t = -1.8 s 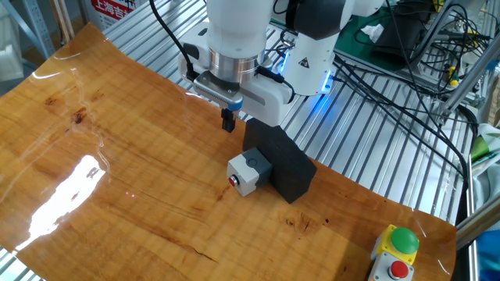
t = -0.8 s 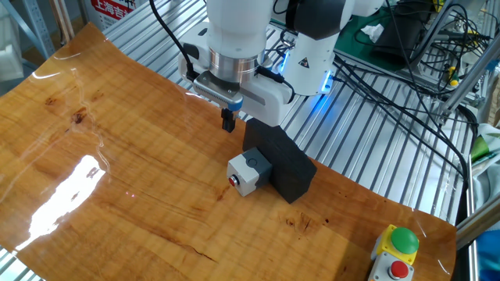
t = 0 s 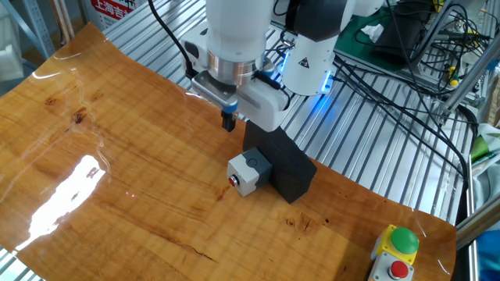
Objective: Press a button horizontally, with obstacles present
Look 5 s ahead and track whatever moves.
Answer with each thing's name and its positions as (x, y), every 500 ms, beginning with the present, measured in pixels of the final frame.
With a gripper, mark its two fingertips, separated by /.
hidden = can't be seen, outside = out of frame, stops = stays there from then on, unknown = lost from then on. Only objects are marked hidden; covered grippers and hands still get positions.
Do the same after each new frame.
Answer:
gripper: (229, 128)/(229, 128) (230, 127)/(230, 127) (230, 133)/(230, 133) (230, 138)/(230, 138) (230, 139)/(230, 139) (231, 138)/(231, 138) (226, 145)/(226, 145) (225, 162)/(225, 162) (224, 178)/(224, 178) (225, 188)/(225, 188) (224, 190)/(224, 190)

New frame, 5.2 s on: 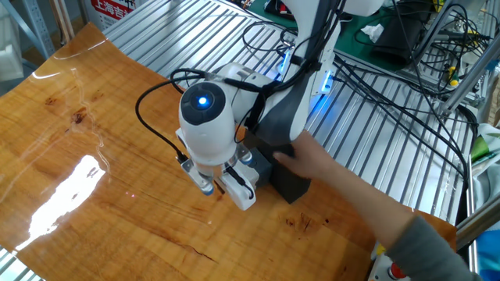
gripper: (224, 190)/(224, 190) (224, 188)/(224, 188) (224, 187)/(224, 187) (224, 187)/(224, 187) (224, 188)/(224, 188) (225, 187)/(225, 187) (226, 187)/(226, 187) (226, 188)/(226, 188) (226, 187)/(226, 187) (229, 183)/(229, 183) (231, 182)/(231, 182)

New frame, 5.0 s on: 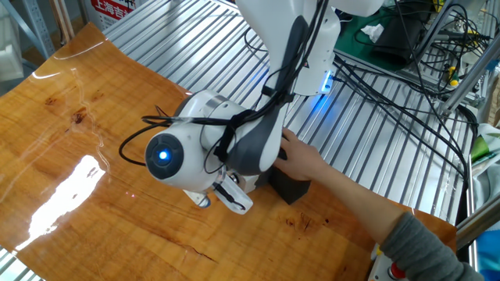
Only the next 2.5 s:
gripper: (231, 182)/(231, 182) (229, 181)/(229, 181) (225, 184)/(225, 184) (220, 180)/(220, 180) (215, 176)/(215, 176) (215, 169)/(215, 169)

